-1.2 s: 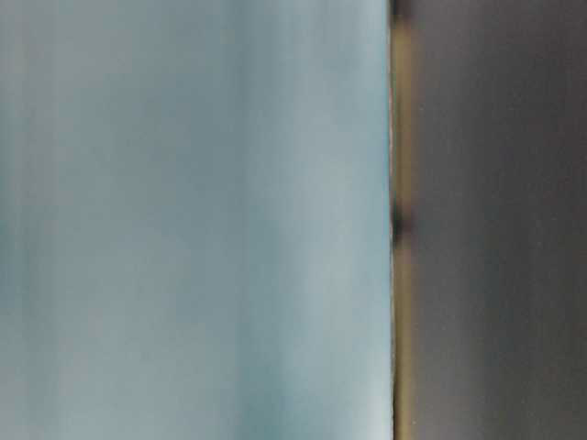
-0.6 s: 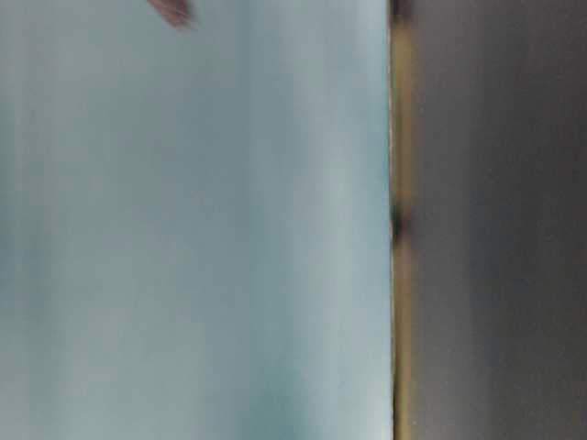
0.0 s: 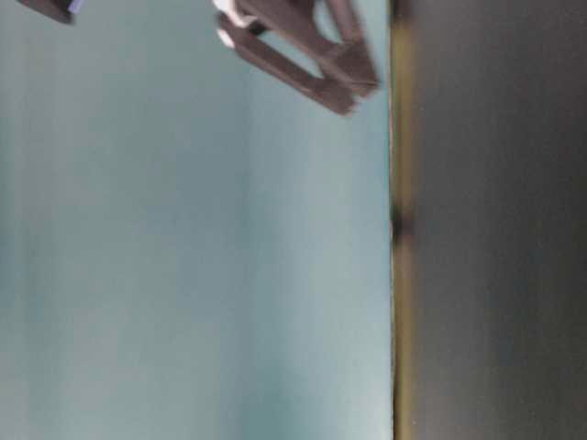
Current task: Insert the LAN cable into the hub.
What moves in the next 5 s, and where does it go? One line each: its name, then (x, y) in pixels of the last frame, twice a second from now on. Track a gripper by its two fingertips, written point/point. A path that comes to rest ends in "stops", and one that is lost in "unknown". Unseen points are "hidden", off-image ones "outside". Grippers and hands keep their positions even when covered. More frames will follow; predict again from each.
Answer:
grey USB hub: hidden hidden hidden hidden (541, 403) (540, 410) (539, 415) (529, 401) (511, 375) (502, 363) (496, 356)
blue LAN cable: hidden hidden hidden hidden hidden hidden hidden hidden (513, 104) (516, 108) (521, 113)
right gripper: (349, 114)/(374, 92) (374, 132)/(404, 112) (378, 131)/(408, 110) (380, 130)/(411, 108) (458, 138)/(505, 117) (550, 154)/(574, 136) (585, 177)/(585, 162) (560, 178)/(566, 168) (511, 162)/(528, 157) (503, 168)/(521, 165) (507, 181)/(525, 179)
left gripper: outside (554, 420)/(566, 428) (583, 400)/(585, 415) (585, 384)/(585, 405) (543, 390)/(573, 406) (518, 402)/(563, 413) (518, 407)/(561, 418) (509, 393)/(552, 403) (490, 369)/(534, 377) (482, 357)/(526, 366) (477, 350)/(520, 359)

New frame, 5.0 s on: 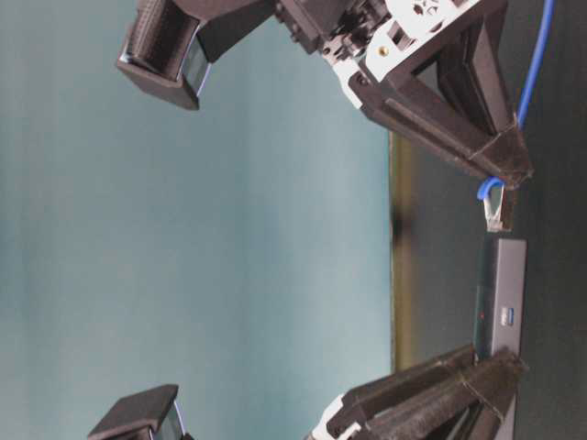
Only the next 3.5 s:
grey USB hub: (496, 356) (503, 335) (514, 326) (519, 326) (523, 327) (520, 327) hidden hidden
blue LAN cable: (521, 114) (532, 113) (559, 111) (563, 114) (564, 114) (560, 117) hidden hidden
right gripper: (507, 181)/(525, 180) (518, 179)/(537, 175) (541, 176)/(560, 172) (545, 182)/(565, 180) (547, 182)/(567, 179) (538, 170)/(585, 163) (517, 99)/(562, 75) (500, 40)/(542, 2)
left gripper: (477, 349)/(520, 358) (483, 327)/(528, 334) (496, 314)/(540, 322) (501, 313)/(545, 320) (504, 313)/(548, 320) (502, 313)/(545, 320) (508, 318)/(562, 331) (514, 323)/(576, 341)

